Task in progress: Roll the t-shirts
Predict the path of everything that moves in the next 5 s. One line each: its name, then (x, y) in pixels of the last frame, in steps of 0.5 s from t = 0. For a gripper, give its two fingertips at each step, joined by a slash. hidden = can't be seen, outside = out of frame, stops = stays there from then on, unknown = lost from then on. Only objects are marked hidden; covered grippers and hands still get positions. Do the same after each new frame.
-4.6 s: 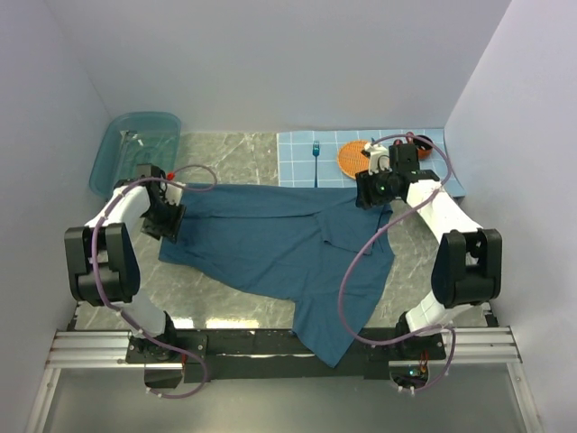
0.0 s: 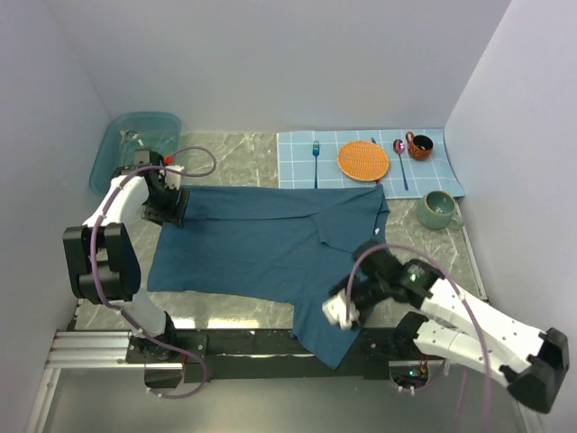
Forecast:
dark blue t-shirt: (282, 252) (282, 252) (282, 251) (280, 250) (278, 250) (277, 249) (275, 248) (273, 247) (273, 243) (275, 235) (275, 227)
robot's left gripper: (163, 224)/(183, 227) (160, 223)/(181, 226) (157, 228)/(179, 230) (156, 229)/(178, 230) (137, 261)/(159, 260) (129, 277)/(150, 275) (136, 281)/(154, 278) (144, 287)/(153, 286) (147, 287)/(147, 287) (147, 255)/(147, 255) (150, 227)/(150, 227)
robot's right gripper: (342, 315)/(331, 297) (345, 361)/(333, 352) (342, 370)/(330, 360) (330, 363)/(330, 363) (315, 317)/(315, 317) (320, 309)/(320, 309) (324, 300)/(324, 300) (326, 301)/(326, 301) (329, 293)/(329, 293) (356, 253)/(356, 253) (373, 217)/(373, 217)

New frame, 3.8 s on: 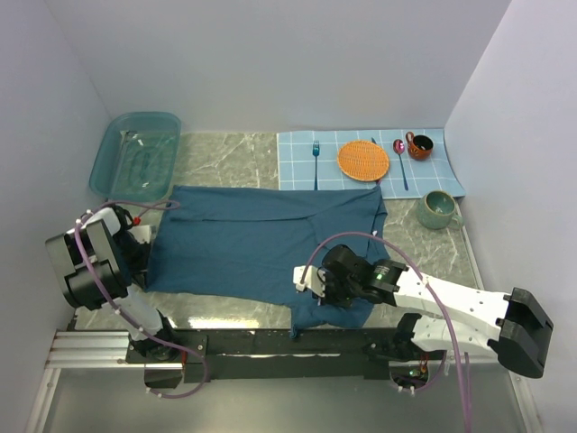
dark blue t-shirt: (272, 246) (274, 238) (275, 230) (277, 226) (279, 224) (280, 223) (277, 222) (274, 221) (271, 220) (267, 219) (264, 218)
robot's left gripper: (147, 287)/(147, 287) (149, 267)/(149, 267) (146, 241)/(146, 241) (163, 216)/(163, 216) (163, 210)/(163, 210) (157, 204)/(170, 203) (156, 217)/(172, 220) (161, 233)/(175, 235) (166, 237)/(169, 237) (163, 245)/(163, 245) (151, 270)/(151, 270)
robot's right gripper: (326, 299)/(326, 299) (346, 269)/(346, 269) (373, 227)/(373, 227) (374, 197)/(374, 197) (365, 184)/(365, 184) (360, 185)/(364, 179) (372, 211)/(380, 200) (379, 256)/(384, 244) (375, 269)/(378, 258) (379, 266)/(379, 266) (382, 266)/(382, 263)

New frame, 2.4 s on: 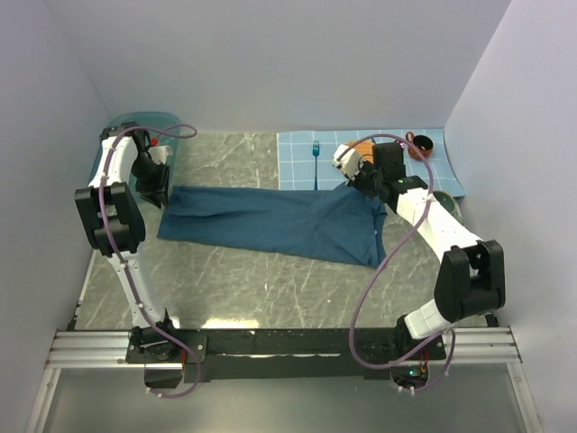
dark blue t-shirt: (281, 223) (278, 222) (275, 221) (272, 220) (268, 219) (265, 218) (262, 217) (259, 216) (255, 215) (252, 214) (249, 213)
robot's left gripper: (162, 207)/(168, 206) (152, 208)/(169, 210) (160, 230)/(176, 232) (164, 237)/(172, 238) (167, 239)/(167, 239) (154, 265)/(154, 265) (121, 261)/(137, 262) (239, 176)/(250, 181) (283, 200)/(292, 202) (297, 211)/(302, 212) (297, 203)/(297, 203)
robot's right gripper: (361, 183)/(361, 182) (371, 192)/(380, 181) (379, 251)/(385, 239) (376, 268)/(380, 254) (378, 265)/(378, 265) (383, 268)/(383, 267) (382, 253)/(383, 247) (351, 195)/(356, 189) stops

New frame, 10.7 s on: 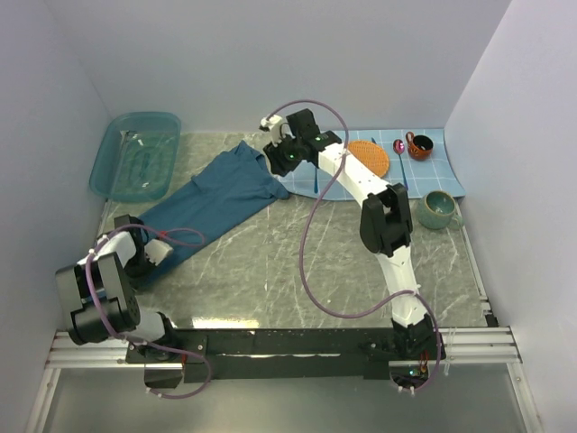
dark blue t-shirt: (212, 202) (214, 205) (216, 208) (218, 212) (221, 215) (223, 218) (225, 221) (227, 224) (229, 228) (231, 231) (234, 234)
robot's left gripper: (128, 294)/(128, 294) (126, 303)/(126, 303) (138, 308)/(138, 308) (173, 283)/(173, 286) (199, 254)/(203, 263) (225, 213)/(233, 216) (257, 171)/(258, 171) (262, 155)/(271, 153) (250, 144)/(263, 141) (210, 254)/(210, 254) (233, 260)/(233, 260)
robot's right gripper: (271, 173)/(278, 165) (245, 194)/(249, 184) (233, 186)/(233, 176) (227, 160)/(232, 141) (256, 112)/(259, 108) (263, 157)/(268, 151) (322, 126)/(335, 121) (320, 161)/(331, 157) (315, 170)/(327, 165) (315, 188)/(326, 180) (314, 206)/(325, 197)

